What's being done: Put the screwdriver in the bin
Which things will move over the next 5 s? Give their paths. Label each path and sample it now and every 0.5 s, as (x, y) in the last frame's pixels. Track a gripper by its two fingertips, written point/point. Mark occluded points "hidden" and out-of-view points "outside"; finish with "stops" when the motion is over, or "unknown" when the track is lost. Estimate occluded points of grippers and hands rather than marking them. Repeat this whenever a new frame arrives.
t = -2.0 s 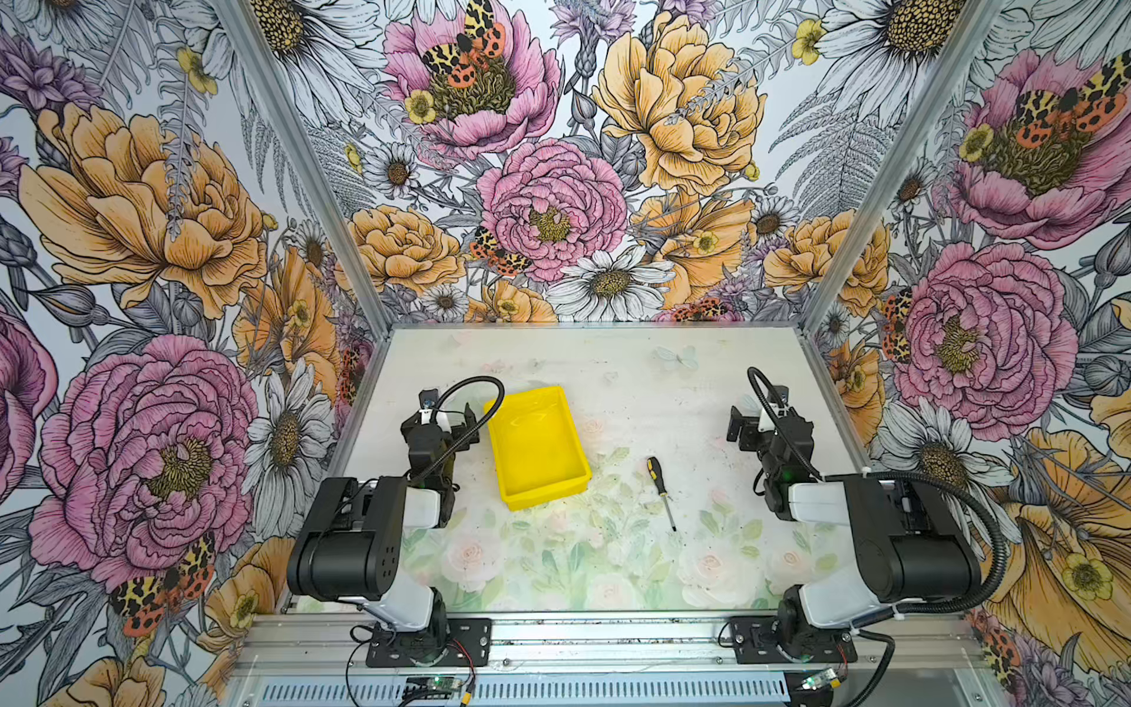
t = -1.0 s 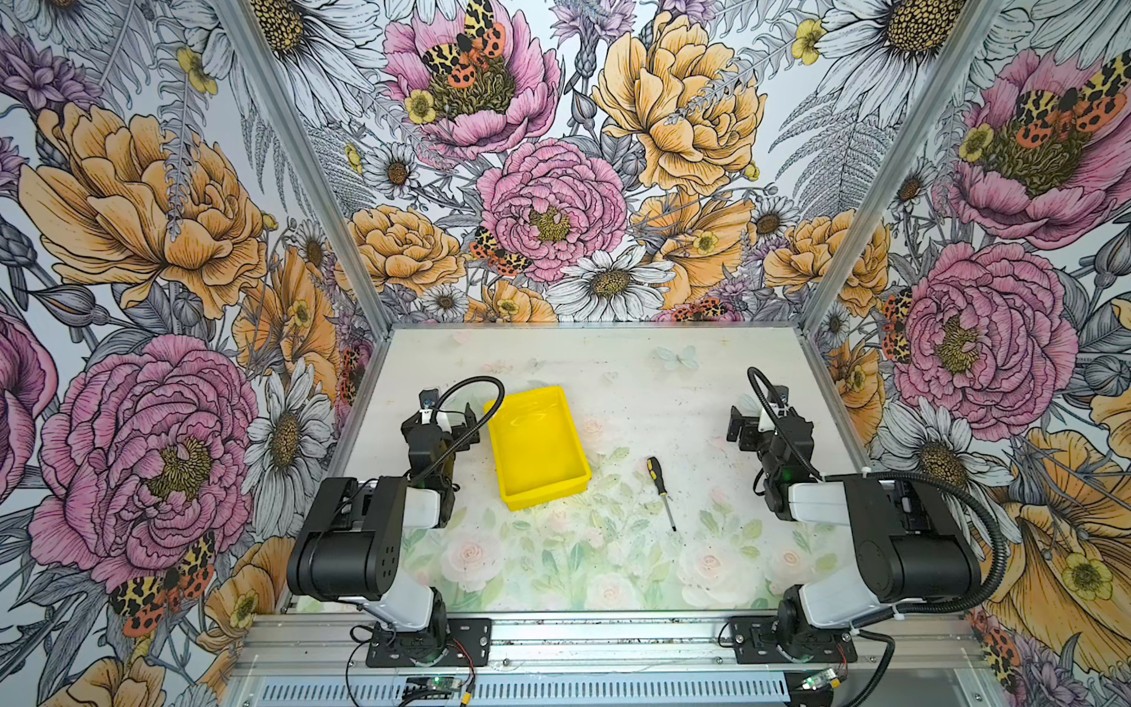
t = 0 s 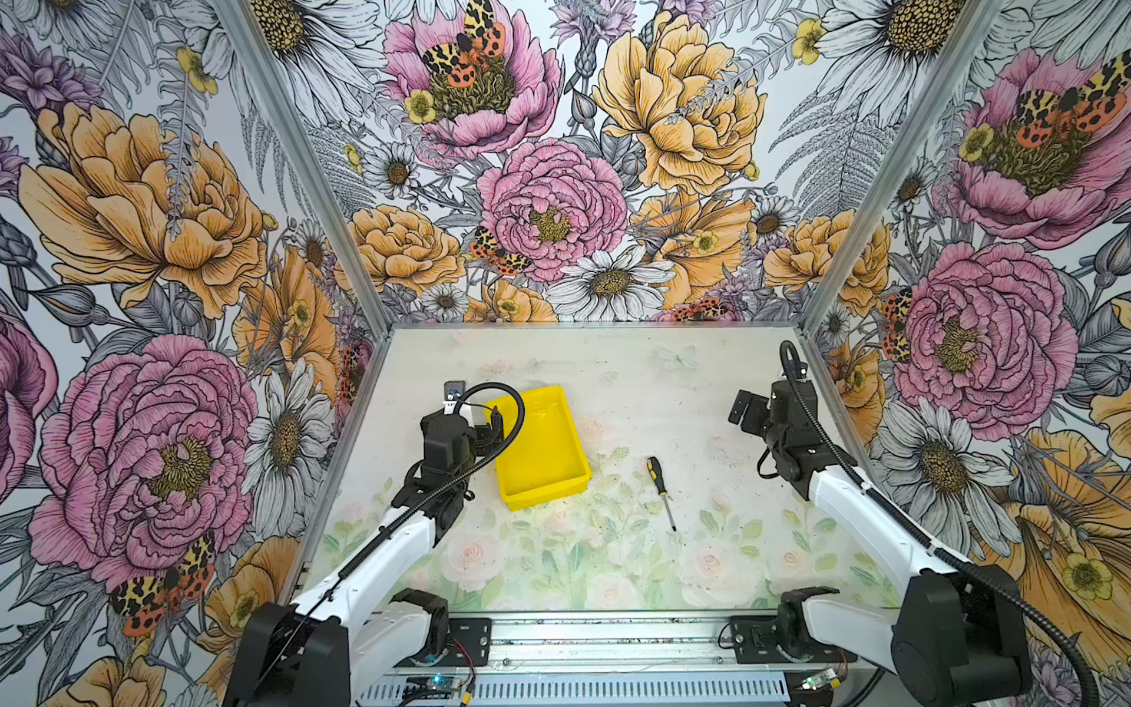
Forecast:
black and yellow screwdriver: (661, 488) (661, 488) (661, 488) (660, 488) (659, 488) (633, 450) (587, 410) (542, 420) (528, 438) (529, 442) (532, 447)
left gripper: (447, 412)/(495, 408) (467, 424)/(507, 422) (527, 451)/(557, 442) (544, 464)/(573, 455) (562, 478)/(589, 468) (531, 454)/(558, 444) (486, 430)/(517, 421) (473, 431)/(505, 422) stops
right gripper: (737, 398)/(779, 399) (695, 428)/(730, 431) (643, 463)/(677, 465) (646, 467)/(671, 468) (648, 471)/(666, 471) (623, 437)/(639, 436) (577, 398)/(593, 396) (532, 408)/(548, 406) (518, 428)/(532, 424) (518, 432)/(532, 428) (520, 438)/(534, 433)

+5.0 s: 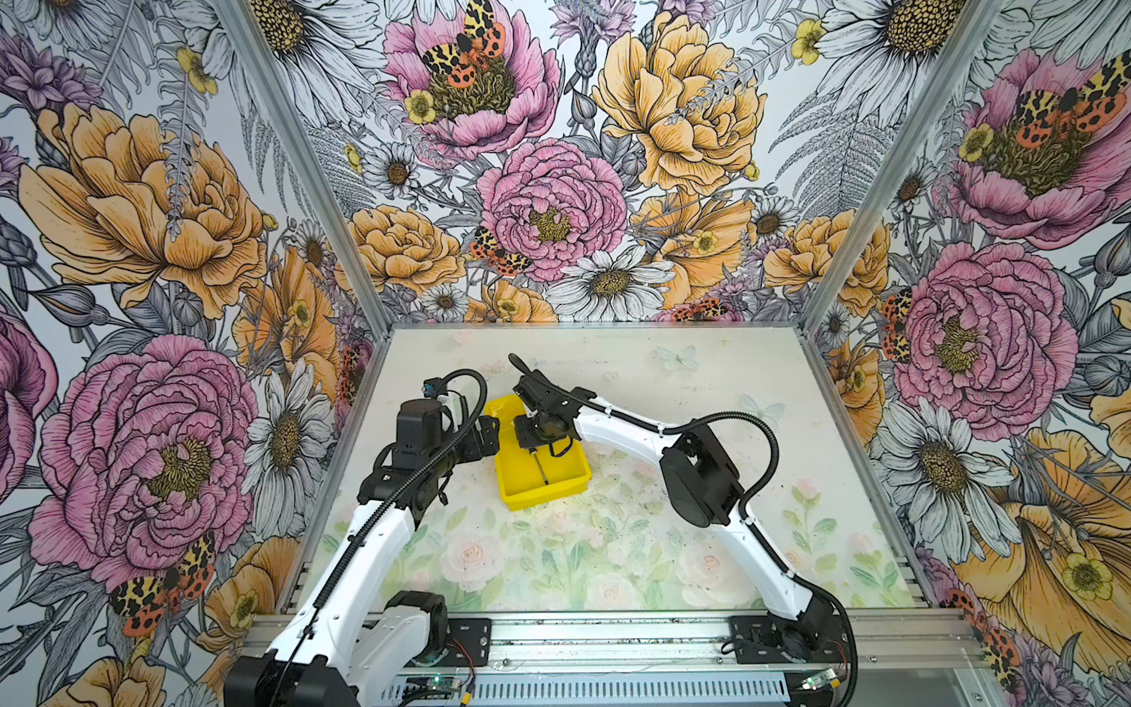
left gripper: (467, 430)/(498, 421) (467, 430)/(498, 421) (467, 430)/(498, 421) (460, 428)/(493, 419) (450, 429)/(487, 422) (436, 433)/(476, 427) (421, 438)/(463, 432) (406, 443)/(450, 436) (398, 452)/(444, 444) (396, 445)/(443, 435) (401, 427)/(447, 415)
right gripper: (520, 438)/(534, 433) (514, 438)/(535, 431) (509, 421)/(535, 415) (538, 422)/(567, 418) (577, 429)/(608, 425) (626, 435)/(660, 432) (677, 439)/(715, 437) (729, 442)/(770, 442) (752, 442)/(795, 442) (748, 434)/(791, 432) (738, 415)/(783, 413)

